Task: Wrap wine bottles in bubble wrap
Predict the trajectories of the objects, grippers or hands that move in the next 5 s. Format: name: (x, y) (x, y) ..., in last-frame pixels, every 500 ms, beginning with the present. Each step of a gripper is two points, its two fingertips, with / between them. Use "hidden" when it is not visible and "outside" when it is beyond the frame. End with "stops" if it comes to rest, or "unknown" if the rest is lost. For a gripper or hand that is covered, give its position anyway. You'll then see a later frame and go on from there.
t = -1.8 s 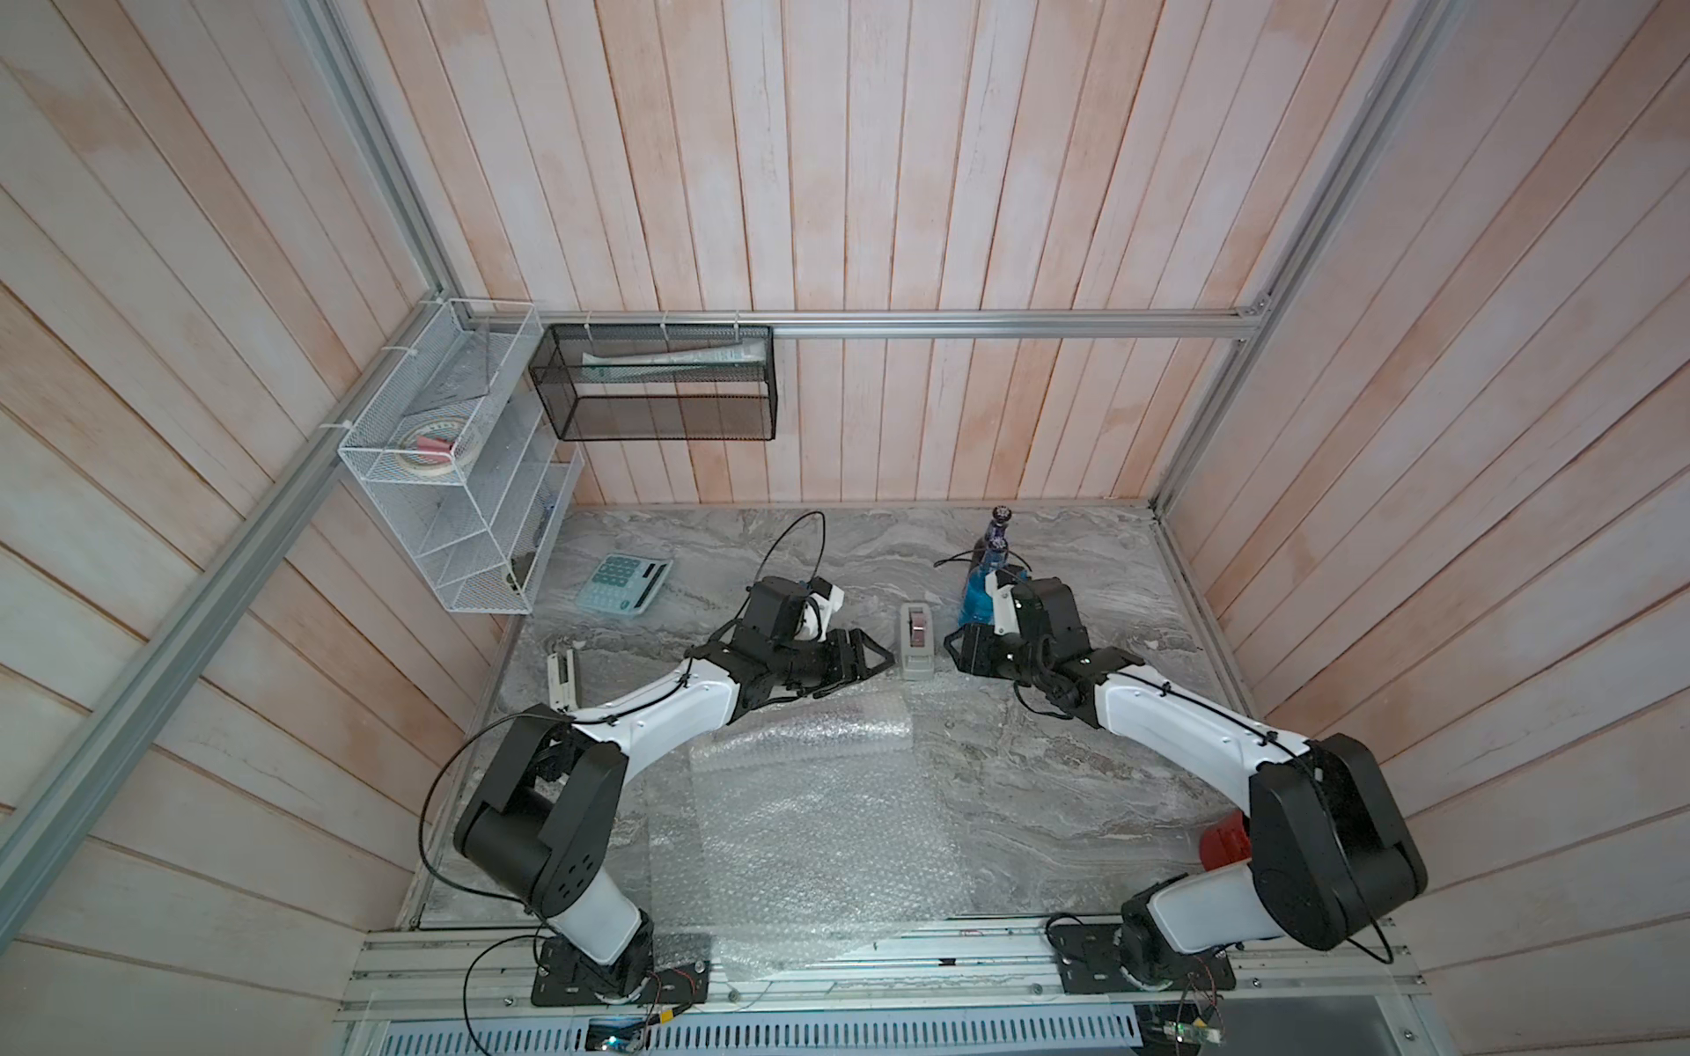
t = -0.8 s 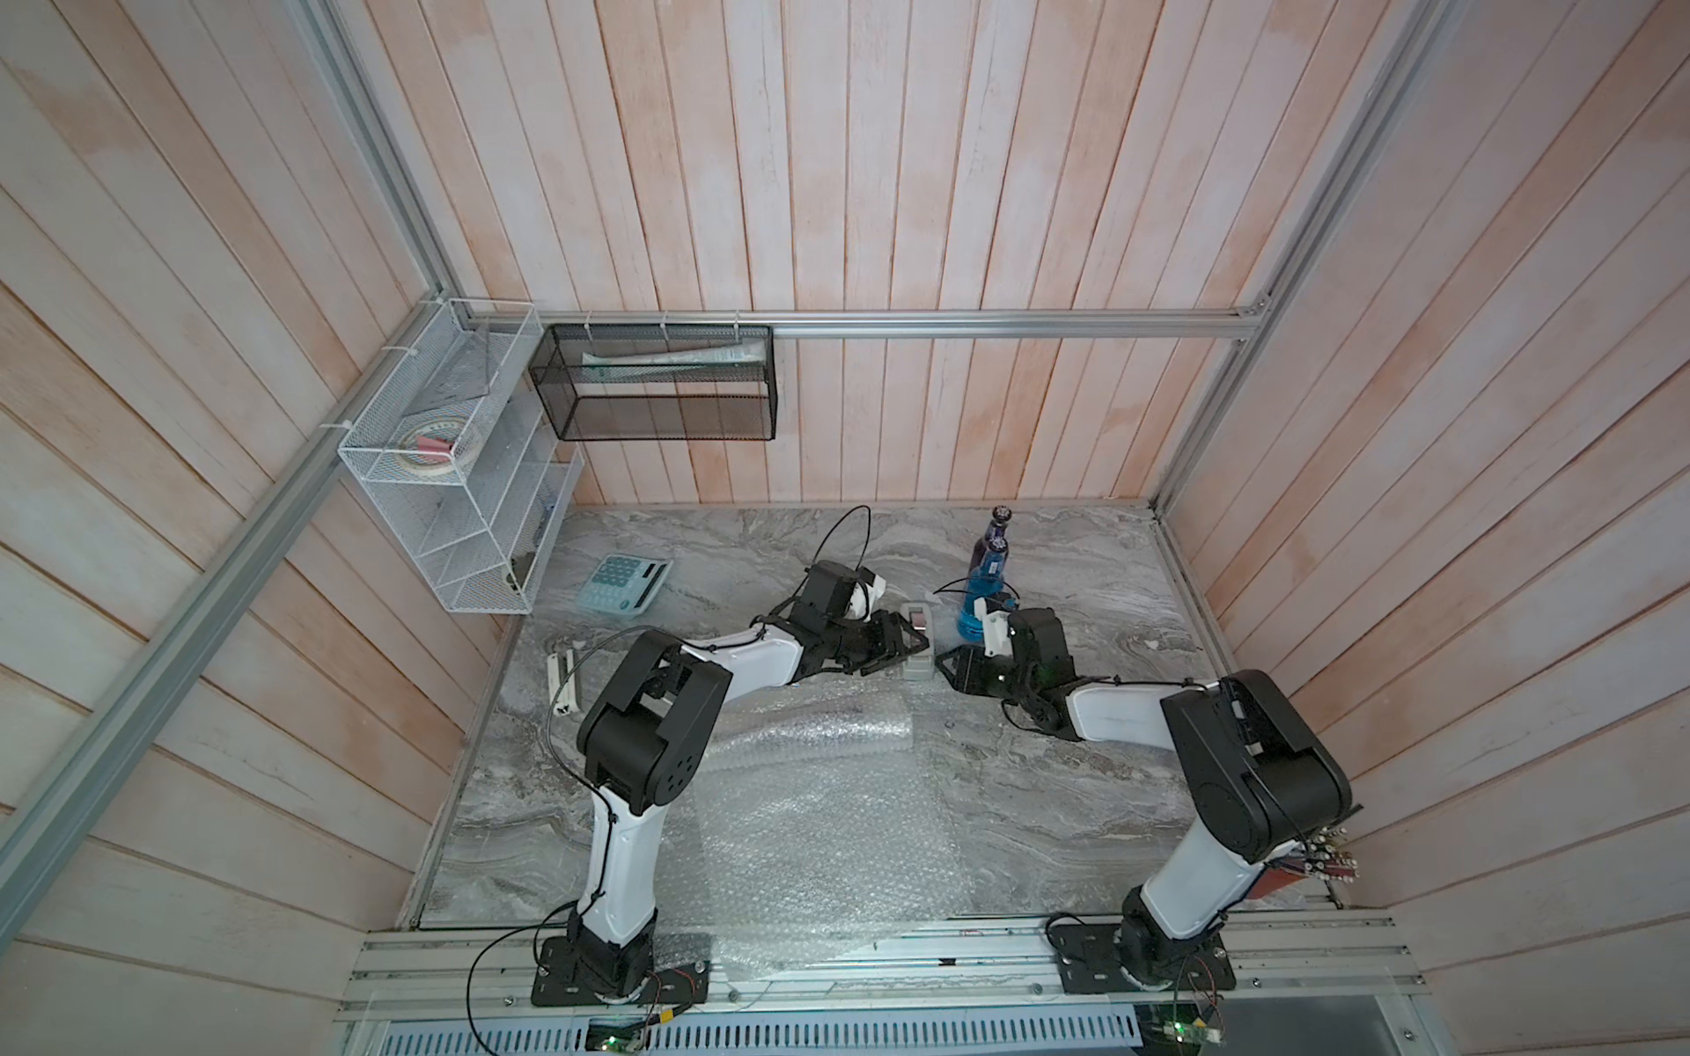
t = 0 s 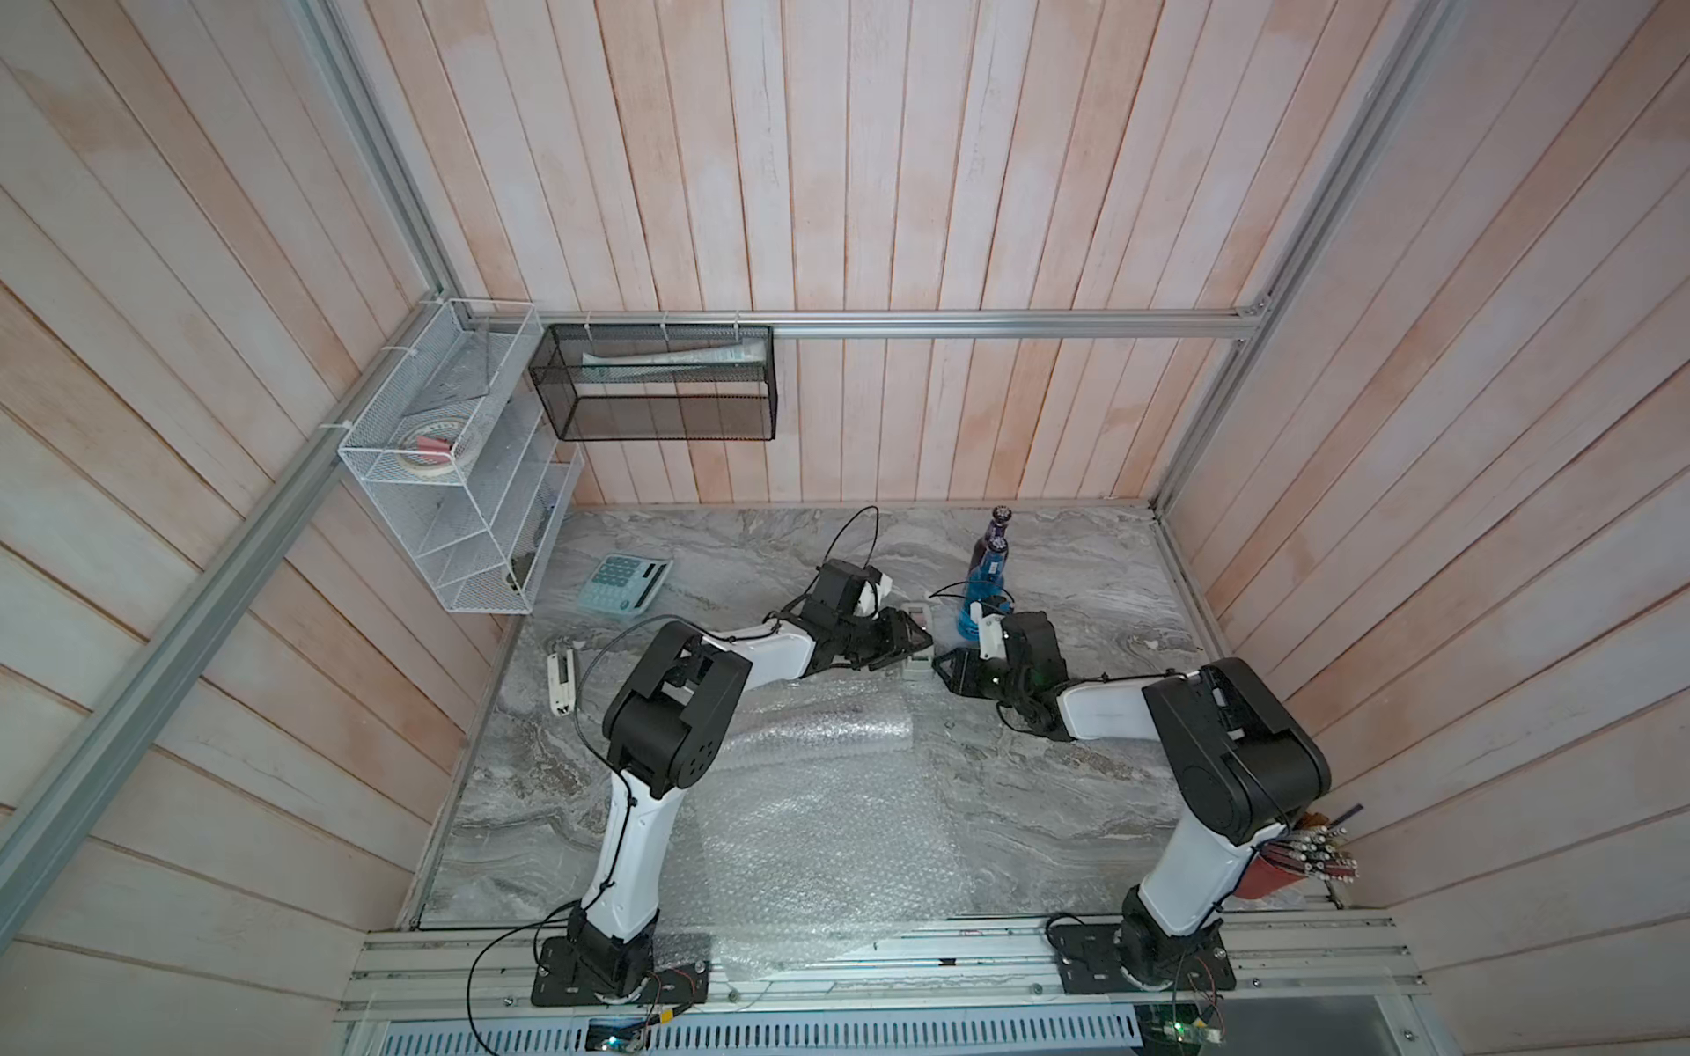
robot's left gripper: (913, 649)/(932, 640) (919, 646)/(929, 641) (919, 647)/(919, 647) (915, 643)/(915, 643) (915, 649)/(915, 648) (917, 658)/(917, 658) (913, 677)/(913, 676) (908, 678)/(908, 677) (899, 695)/(899, 695) (897, 687)/(898, 686) (886, 646)/(887, 646)

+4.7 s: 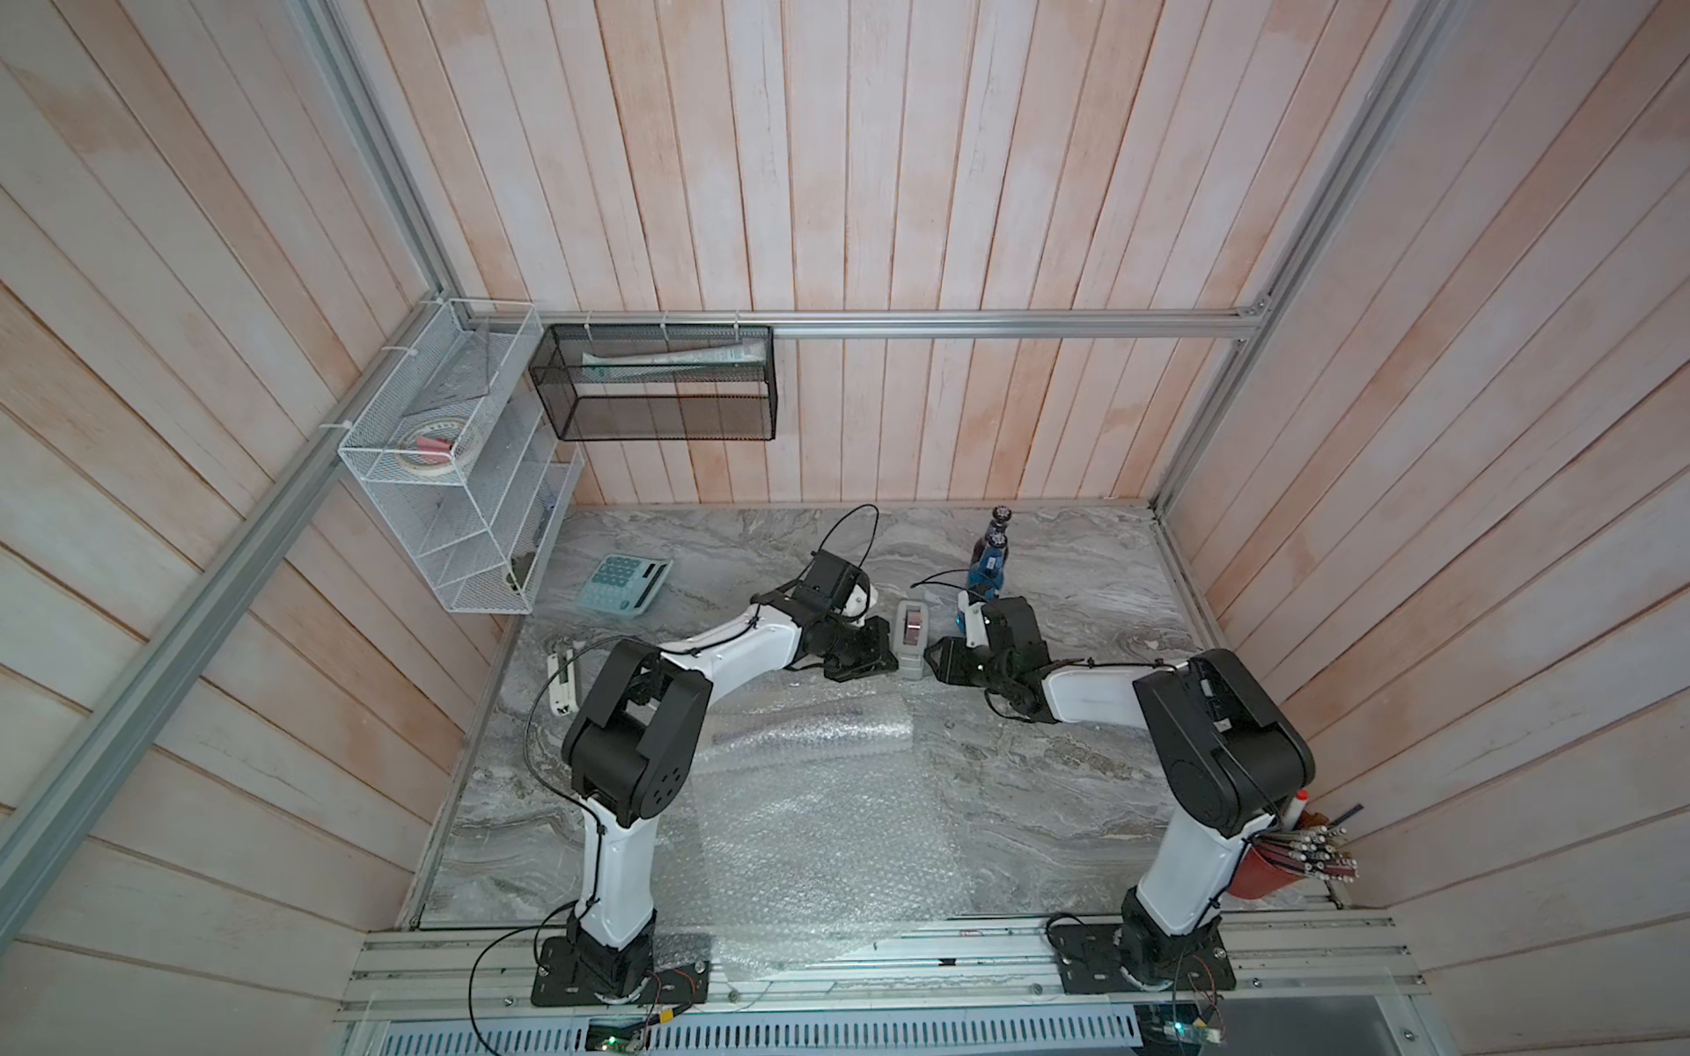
robot's left gripper: (896, 664)/(896, 664) (864, 633)/(864, 633) (777, 651)/(778, 651) (741, 662)/(742, 662) (737, 677)/(738, 677) (737, 681)/(738, 681) (739, 682)/(739, 681) (739, 683)/(740, 683) (740, 684)/(740, 684) (746, 685)/(746, 685) (767, 693)/(767, 693)
robot's right gripper: (928, 653)/(948, 655) (915, 639)/(946, 636) (836, 672)/(862, 648) (806, 697)/(821, 669) (808, 719)/(817, 693) (812, 727)/(818, 702) (815, 734)/(818, 706) (812, 765)/(815, 724) (810, 769)/(813, 726) (813, 771)/(814, 735) (820, 773)/(820, 738)

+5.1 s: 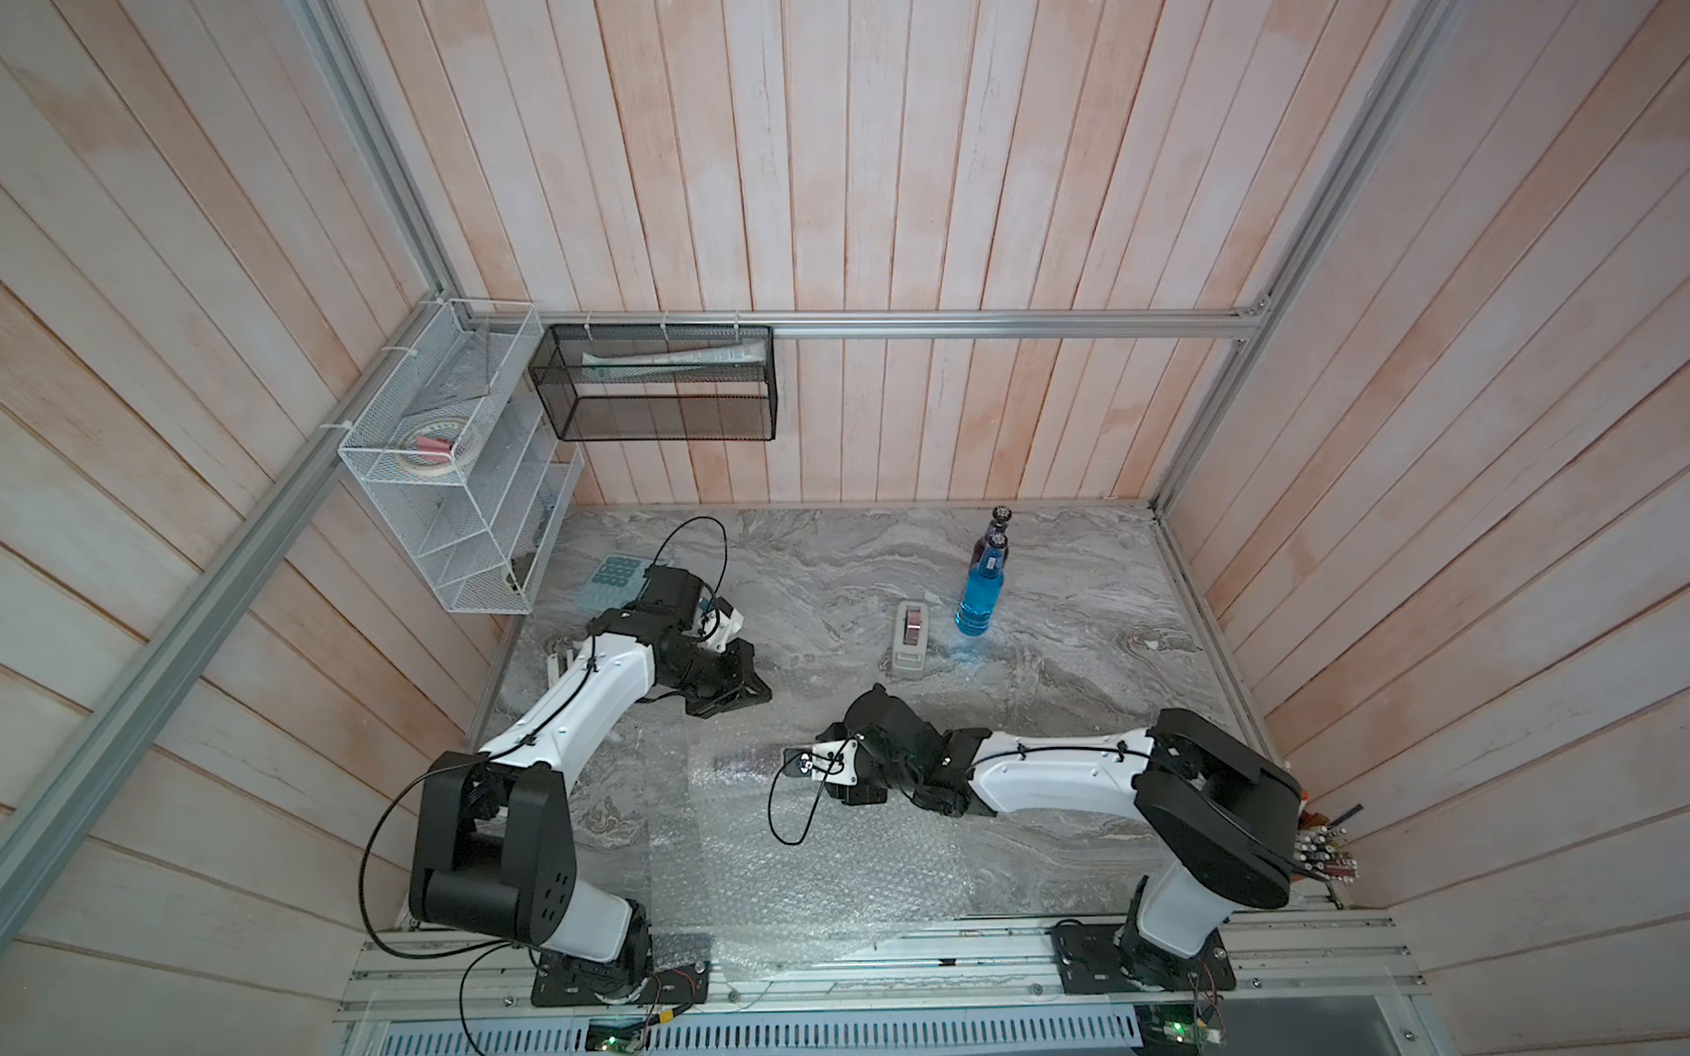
robot's left gripper: (770, 696)/(770, 696) (787, 709)/(787, 708) (792, 746)/(792, 746) (788, 767)/(788, 766) (789, 772)/(789, 772) (785, 775)/(785, 775) (786, 763)/(786, 763) (786, 775)/(787, 775) (780, 795)/(780, 795) (785, 781)/(785, 781) (782, 760)/(782, 759)

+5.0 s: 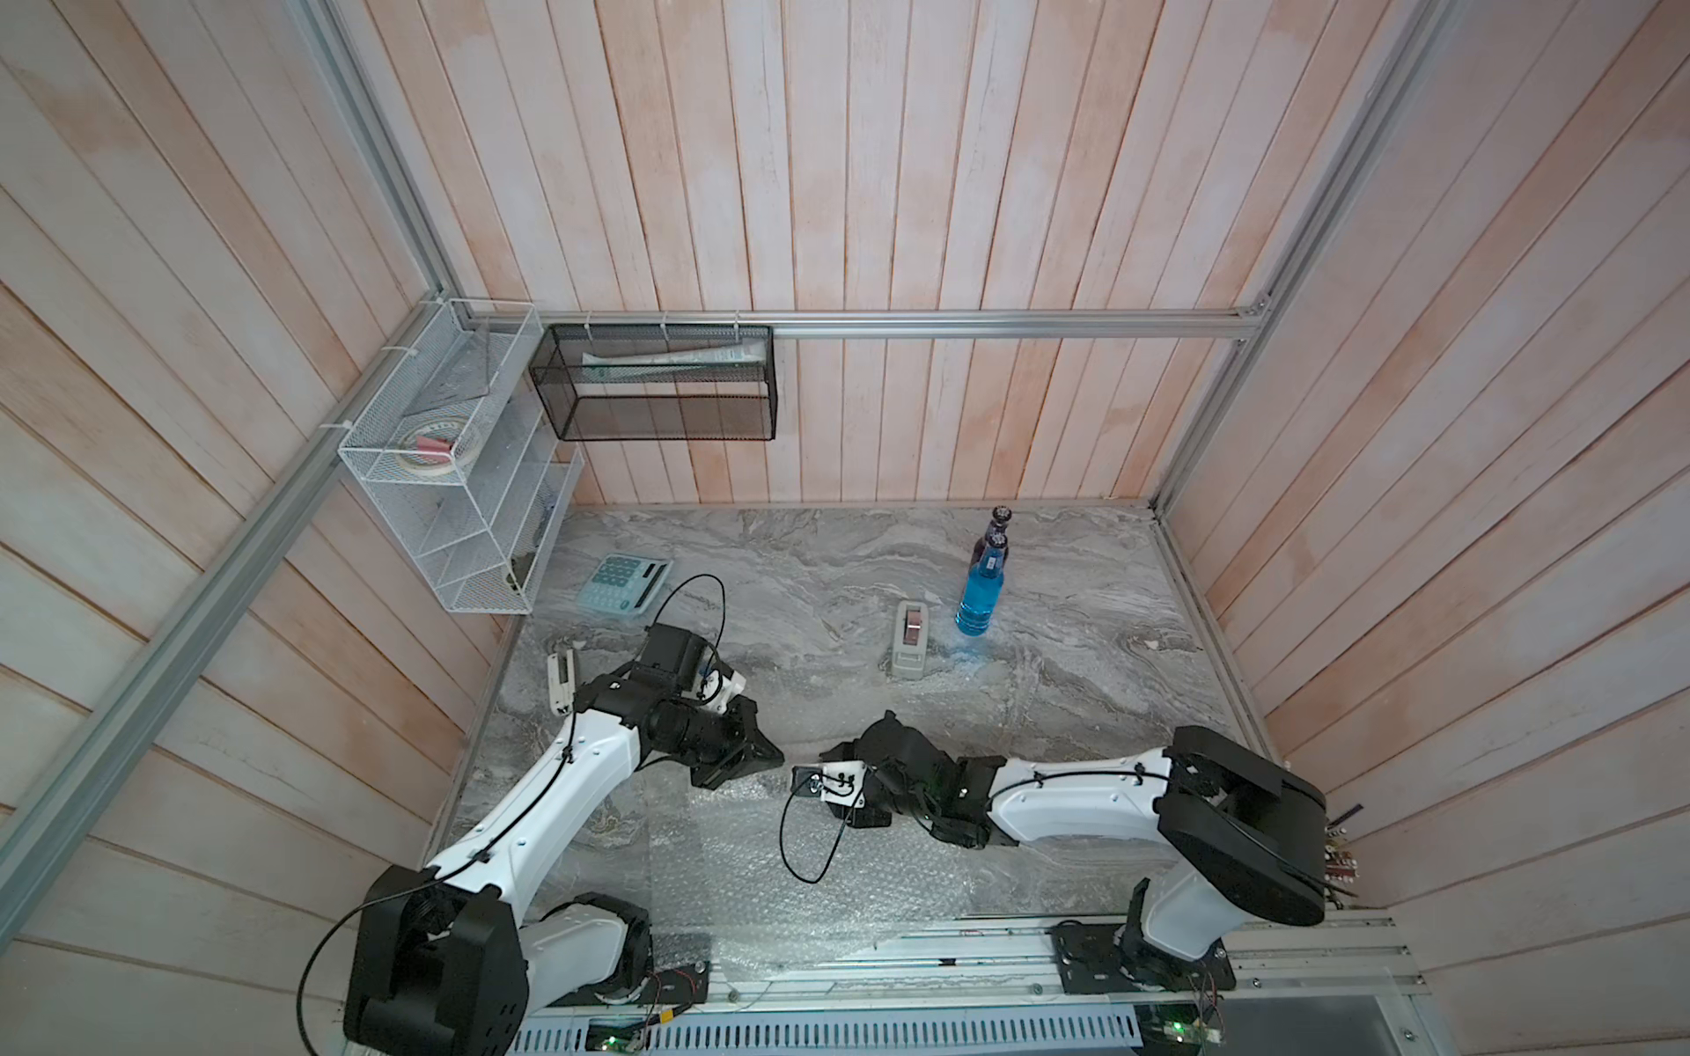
robot's left gripper: (782, 760)/(782, 760) (790, 785)/(790, 784) (786, 786)/(787, 786) (787, 779)/(787, 779) (786, 779)/(787, 779) (786, 779)/(786, 779) (786, 780)/(786, 779) (785, 781)/(786, 781) (777, 799)/(783, 795) (760, 816)/(772, 808) (784, 803)/(794, 795)
robot's right gripper: (821, 790)/(824, 757) (821, 790)/(823, 757) (820, 792)/(823, 757) (814, 803)/(819, 747) (795, 769)/(805, 721) (785, 767)/(793, 726) (787, 772)/(795, 737) stops

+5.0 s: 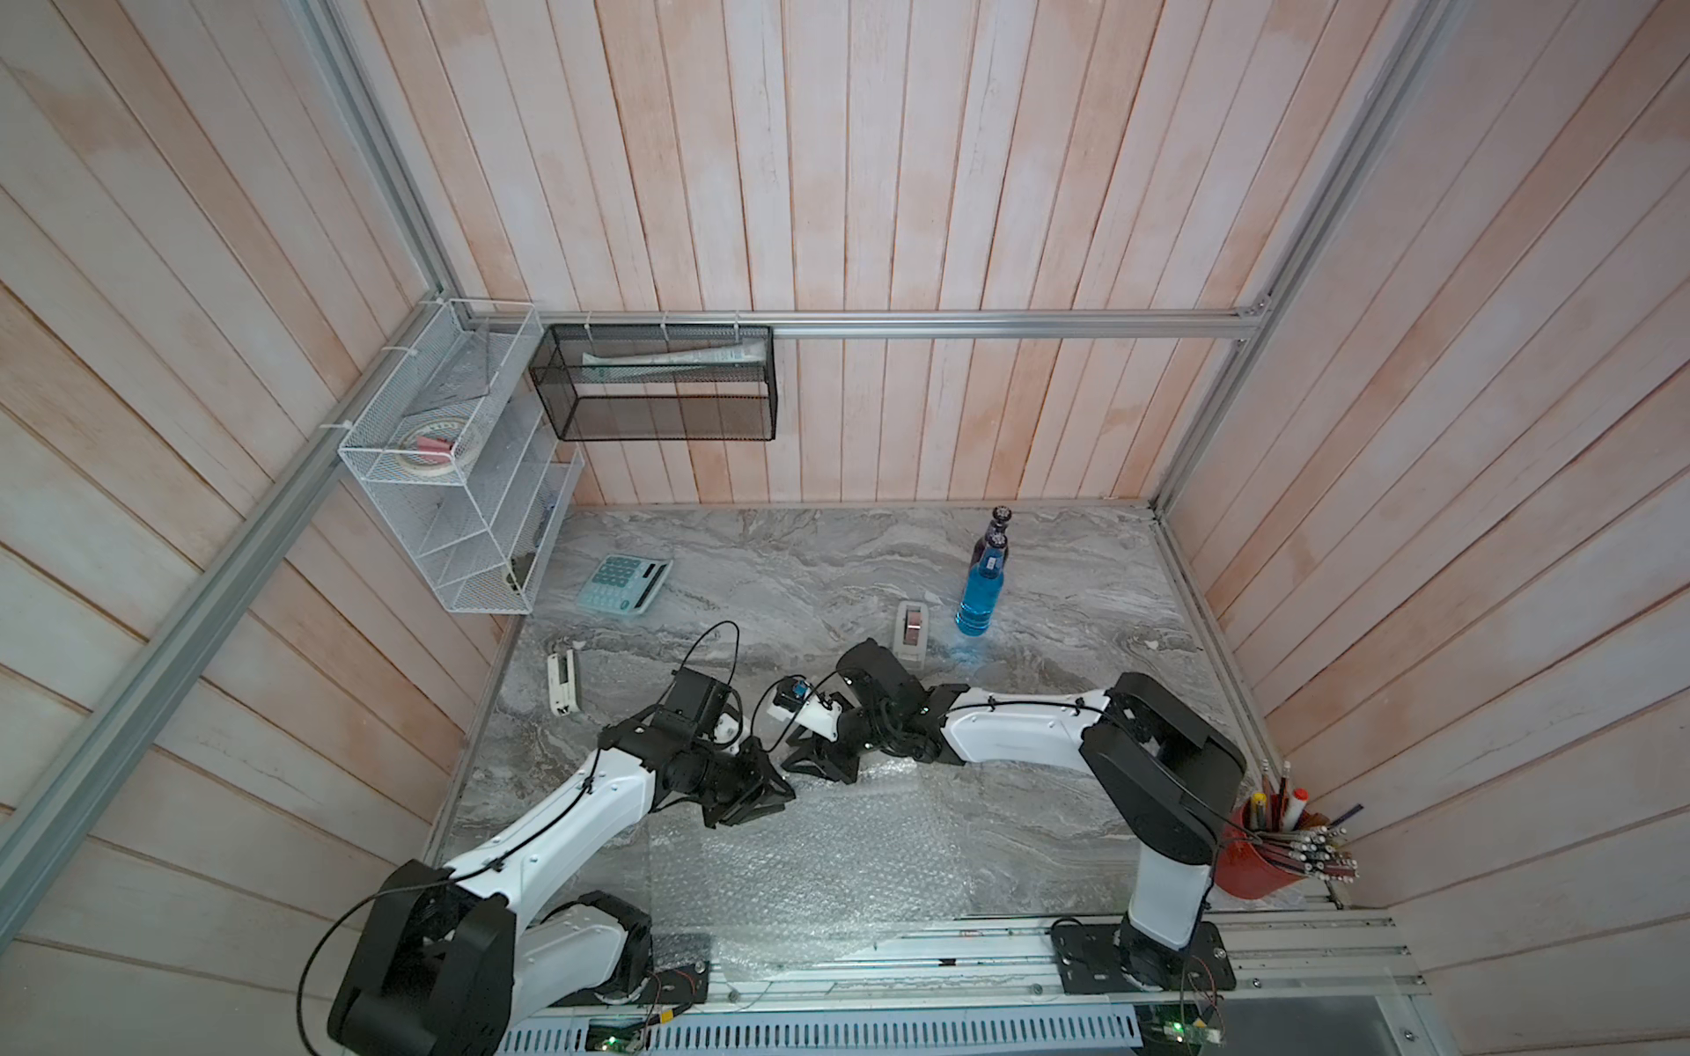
bubble-wrapped bottle: (803, 771) (803, 771) (803, 771) (803, 771) (803, 771) (866, 742) (1046, 700) (1133, 708) stops
robot's left gripper: (783, 803)/(793, 795) (773, 800)/(782, 792) (745, 791)/(765, 772) (701, 732)/(732, 703) (700, 732)/(730, 705) (709, 725)/(737, 698) (712, 735)/(743, 709) (700, 743)/(733, 719) (688, 754)/(722, 734) (681, 745)/(706, 732) (691, 705)/(715, 694)
robot's right gripper: (785, 766)/(790, 744) (788, 766)/(793, 743) (791, 777)/(799, 728) (798, 802)/(797, 745) (795, 786)/(796, 751) (854, 762)/(865, 727) (1023, 688)/(1057, 680) (1108, 690)/(1144, 688) (1109, 681)/(1157, 678) (1086, 629)/(1138, 621) (1017, 644)/(1059, 625)

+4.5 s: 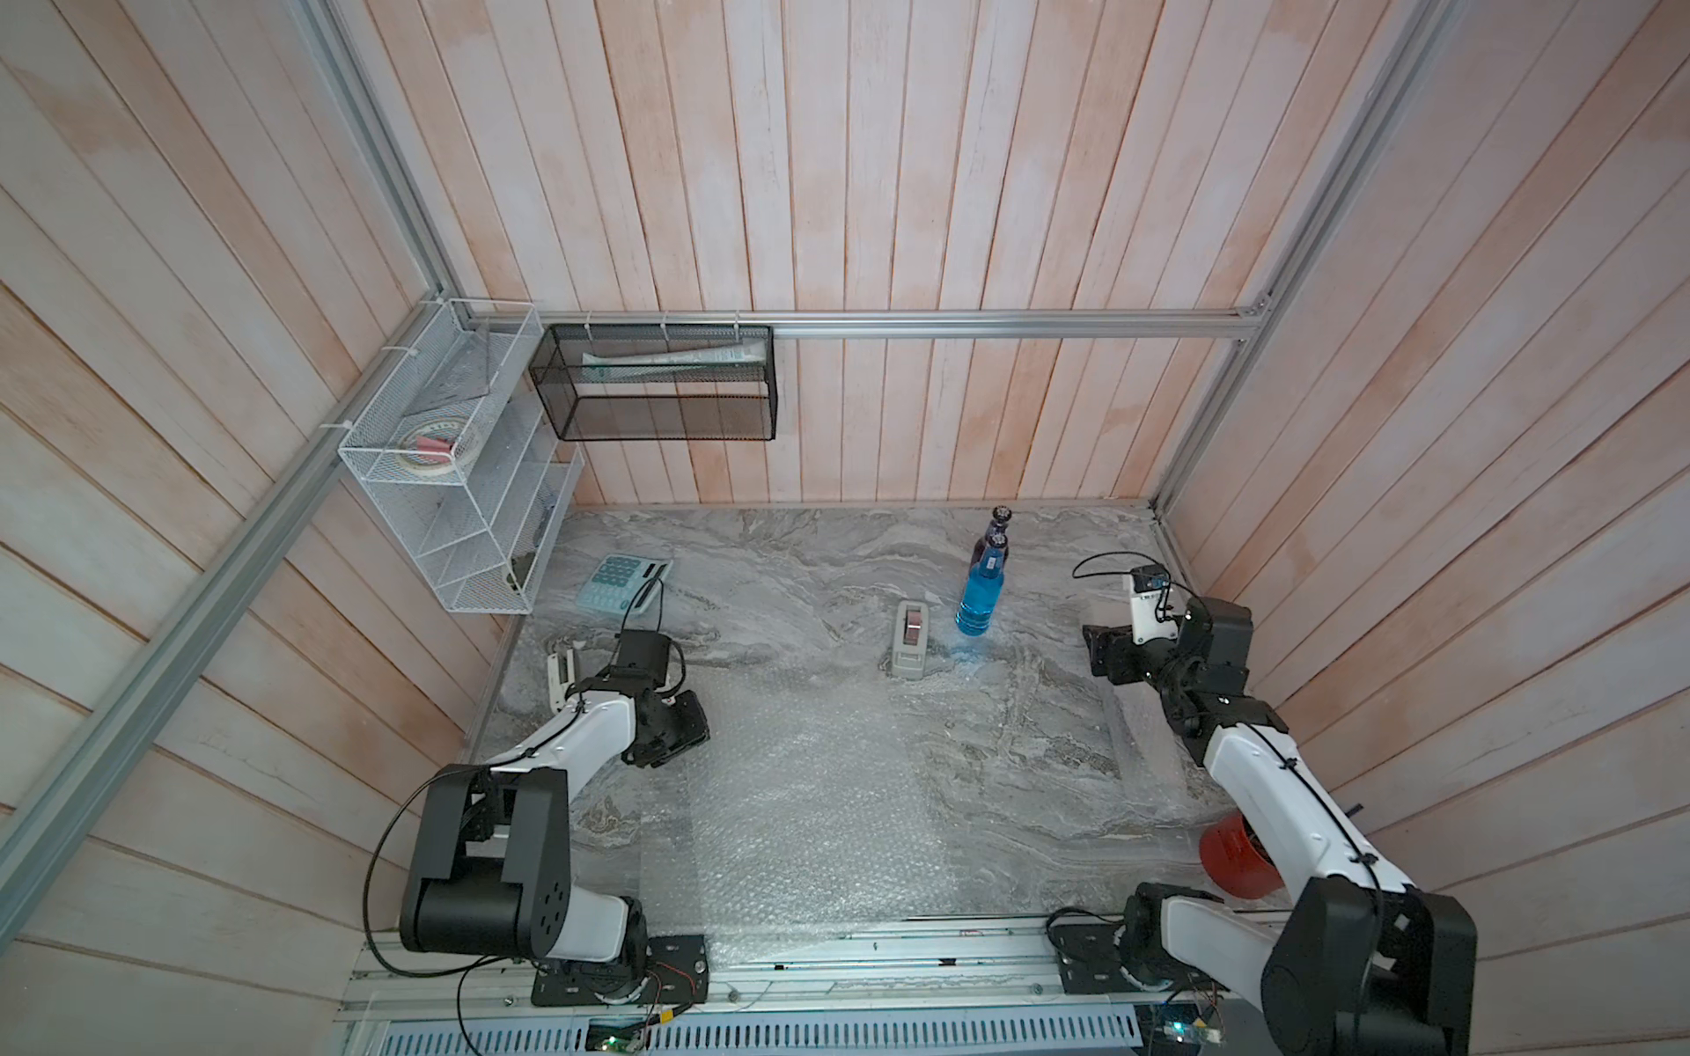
blue glass bottle: (982, 589) (982, 589) (982, 589) (982, 589) (982, 589) (991, 593) (988, 608) (936, 665) (884, 722) (834, 751) (796, 768)
bubble wrap sheet: (819, 816) (811, 792) (800, 766) stops
robot's left gripper: (681, 745)/(706, 732) (691, 705)/(715, 694) (701, 654)/(726, 643) (692, 672)/(726, 656) (699, 688)/(734, 667) (707, 685)/(747, 658) (701, 681)/(743, 649) (697, 679)/(739, 646) (692, 680)/(733, 648) (678, 680)/(722, 647) (676, 690)/(721, 658)
robot's right gripper: (1086, 629)/(1138, 621) (1017, 644)/(1059, 625) (1001, 605)/(1039, 587) (988, 566)/(1022, 548) (984, 553)/(1005, 541) (982, 549)/(994, 541) (993, 567)/(1006, 555) (895, 680)/(903, 663) (864, 705)/(871, 687) (764, 734)/(768, 713) (722, 778)/(722, 758)

